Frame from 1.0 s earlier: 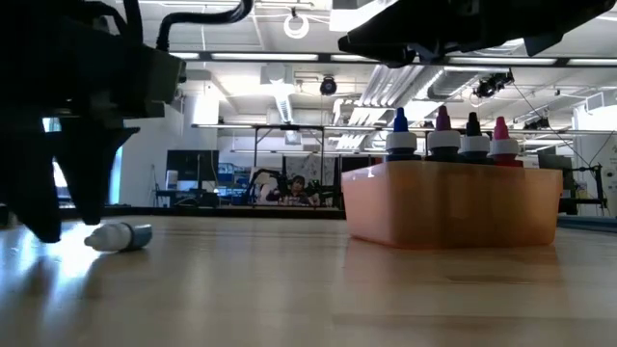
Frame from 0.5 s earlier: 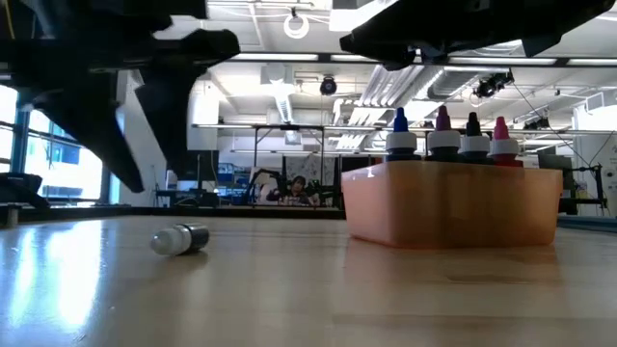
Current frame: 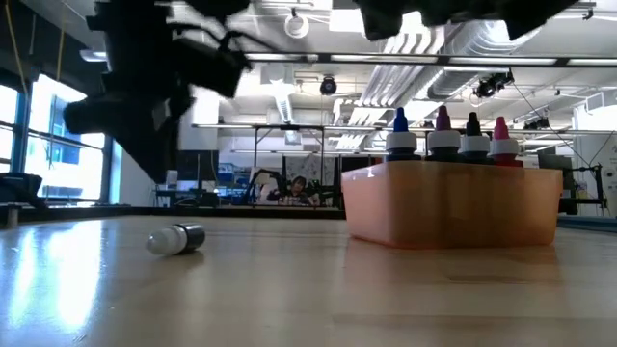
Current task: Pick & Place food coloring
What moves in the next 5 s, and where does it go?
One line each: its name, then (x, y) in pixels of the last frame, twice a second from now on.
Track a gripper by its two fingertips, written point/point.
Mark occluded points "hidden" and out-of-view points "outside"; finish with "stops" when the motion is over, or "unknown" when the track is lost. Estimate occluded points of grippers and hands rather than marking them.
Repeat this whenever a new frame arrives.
white-capped food coloring bottle: (176, 239) (175, 239) (174, 240) (174, 240) (203, 203) (243, 154) hidden hidden hidden hidden hidden
robot's left gripper: (180, 175)/(170, 189) (122, 138)/(119, 151) (100, 174)/(104, 181) (101, 193)/(105, 200) (117, 195)/(123, 199) (139, 193)/(147, 195) (155, 187)/(164, 188) (160, 185)/(170, 185) (169, 175)/(179, 173) (131, 64)/(136, 54) (150, 45)/(149, 33)
robot's right gripper: outside (250, 77)/(228, 77) (178, 238)/(160, 224) (189, 262)/(175, 249) (202, 266)/(196, 260) (272, 87)/(268, 85) (394, 141)/(390, 141) (414, 181)/(408, 181) (413, 164)/(401, 165) (462, 16)/(443, 30) outside

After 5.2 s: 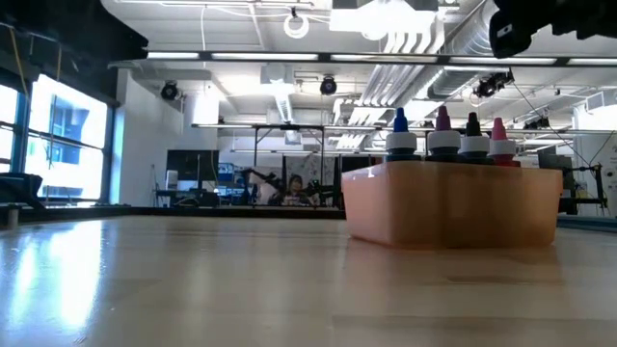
robot's left gripper: (150, 54)/(150, 44) (138, 69)/(138, 58) (152, 93)/(149, 86) (151, 94)/(143, 87) stops
robot's right gripper: outside outside/(505, 13) (505, 46)/(486, 58) stops

